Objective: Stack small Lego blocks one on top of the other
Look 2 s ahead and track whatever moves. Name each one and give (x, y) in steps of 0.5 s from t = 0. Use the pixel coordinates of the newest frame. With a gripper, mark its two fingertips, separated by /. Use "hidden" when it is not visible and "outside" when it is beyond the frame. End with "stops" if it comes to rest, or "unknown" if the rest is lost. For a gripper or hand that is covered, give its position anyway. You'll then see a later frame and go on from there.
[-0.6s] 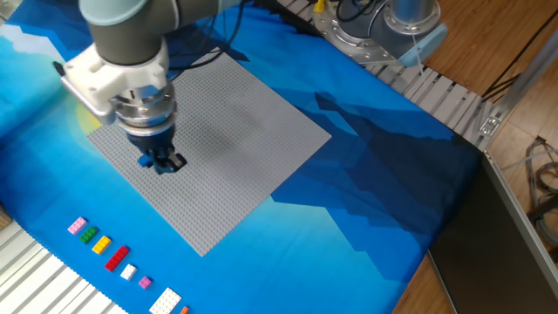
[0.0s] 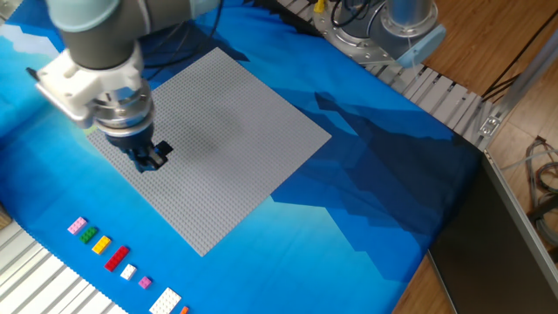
gripper: (144, 167)/(144, 166) (139, 168)/(138, 168) (127, 171)/(127, 171) (90, 172)/(90, 172) (72, 180)/(72, 180)

